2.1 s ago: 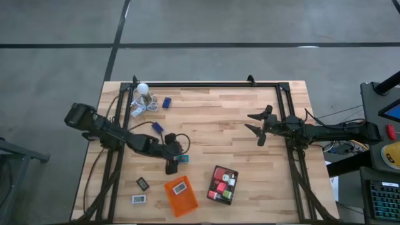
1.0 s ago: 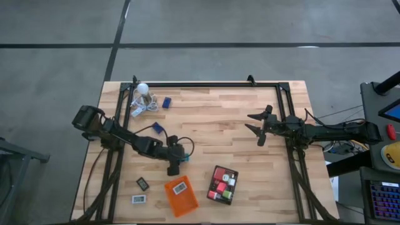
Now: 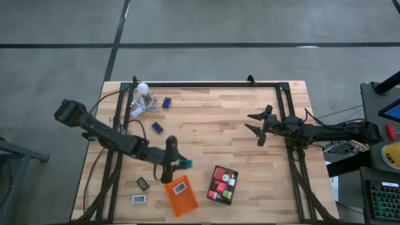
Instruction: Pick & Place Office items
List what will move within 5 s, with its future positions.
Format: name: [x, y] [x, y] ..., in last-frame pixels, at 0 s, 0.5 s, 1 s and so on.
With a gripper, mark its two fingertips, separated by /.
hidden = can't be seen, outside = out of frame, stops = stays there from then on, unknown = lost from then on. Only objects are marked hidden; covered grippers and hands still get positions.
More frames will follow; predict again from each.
teal digital thermometer: [186, 164] [182, 182] [183, 193] [183, 196] [183, 198] stops
robot's left gripper: [187, 161]/[186, 167] [184, 178]/[183, 185] [185, 189]/[185, 196] [185, 194]/[185, 200] [183, 196]/[184, 202] [183, 196]/[183, 204] [183, 195]/[183, 205] [179, 179]/[180, 190] [161, 184]/[162, 195] [143, 191]/[146, 200] [138, 193]/[140, 203]

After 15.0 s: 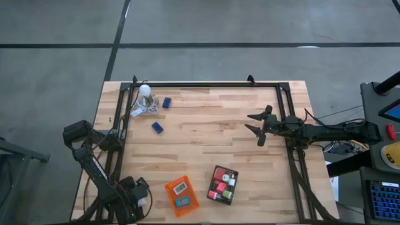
white digital thermometer: [139, 202] [139, 201] [138, 199] [138, 199] [138, 199] [138, 199] [138, 200] [147, 194] [169, 187] [179, 192] [179, 190]
robot's left gripper: [137, 191]/[141, 206] [138, 190]/[142, 204] [139, 193]/[141, 201] [139, 193]/[141, 200] [139, 193]/[141, 200] [139, 193]/[141, 200] [141, 194]/[143, 201] [152, 189]/[154, 196] [177, 184]/[178, 192] [183, 190]/[183, 197] [182, 187]/[183, 194]

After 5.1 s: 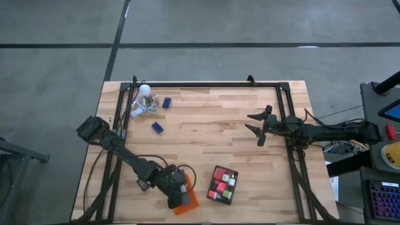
robot's left gripper: [182, 186]/[183, 193] [183, 186]/[184, 193] [182, 185]/[184, 196] [184, 181]/[185, 193] [159, 186]/[155, 198] [147, 184]/[139, 194] [147, 179]/[139, 188] [147, 178]/[140, 187] [148, 178]/[140, 187] [147, 181]/[142, 186] [148, 182]/[143, 187]

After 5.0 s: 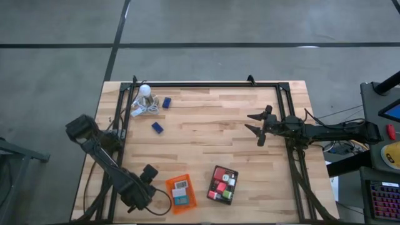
black digital thermometer: hidden hidden [160, 182] [170, 183] [179, 184] stops
robot's left gripper: [148, 182]/[143, 187] [151, 183]/[147, 190] [163, 178]/[162, 186] [172, 178]/[172, 186] [176, 182]/[176, 189] [177, 179]/[178, 186] [178, 180]/[178, 187] [178, 178]/[178, 189] [182, 181]/[182, 192] [170, 168]/[165, 179] [169, 146]/[165, 156]

